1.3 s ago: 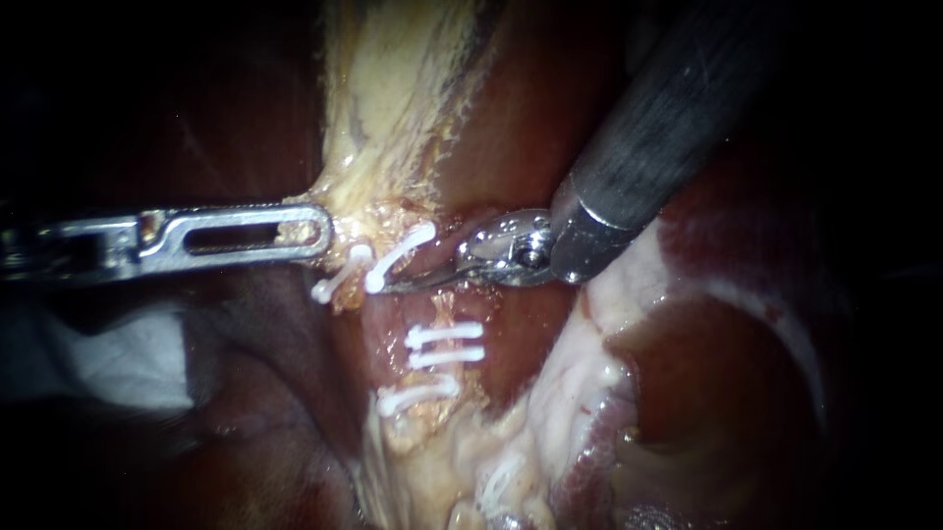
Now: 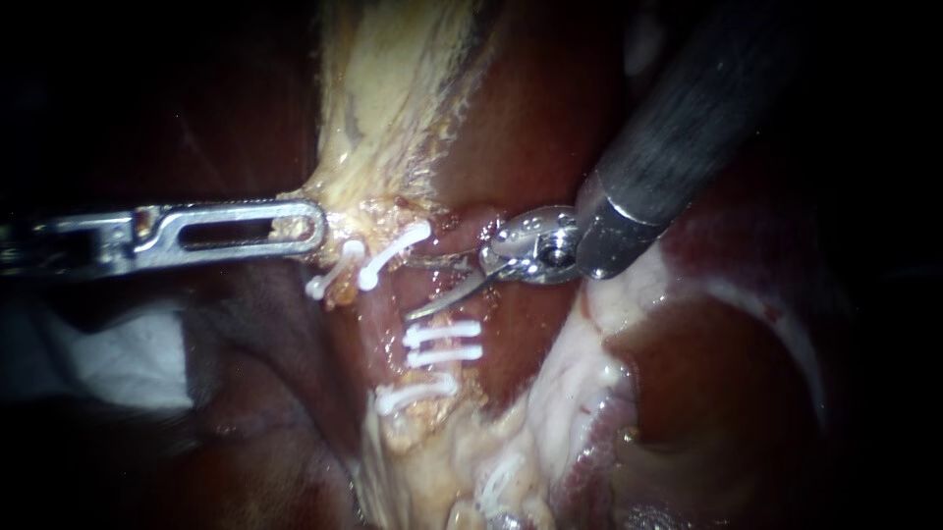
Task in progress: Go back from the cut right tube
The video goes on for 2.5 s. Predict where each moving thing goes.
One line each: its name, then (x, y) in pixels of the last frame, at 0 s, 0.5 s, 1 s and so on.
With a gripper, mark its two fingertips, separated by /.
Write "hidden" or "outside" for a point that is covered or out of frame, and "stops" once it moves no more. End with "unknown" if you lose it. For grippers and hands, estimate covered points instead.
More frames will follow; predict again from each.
yellowish gallbladder with clipped stumps: (392, 121) (391, 120) (390, 117) (393, 115) (415, 113) (430, 110)
left gripper: (324, 224)/(321, 231) (323, 222)/(320, 229) (320, 219)/(317, 226) (324, 214)/(322, 222) (376, 205)/(373, 212) (405, 197)/(402, 206)
right gripper: (401, 259)/(407, 317) (406, 276)/(418, 343) (477, 280)/(494, 352) (555, 269)/(574, 344) (573, 268)/(591, 346) (569, 269)/(585, 347)

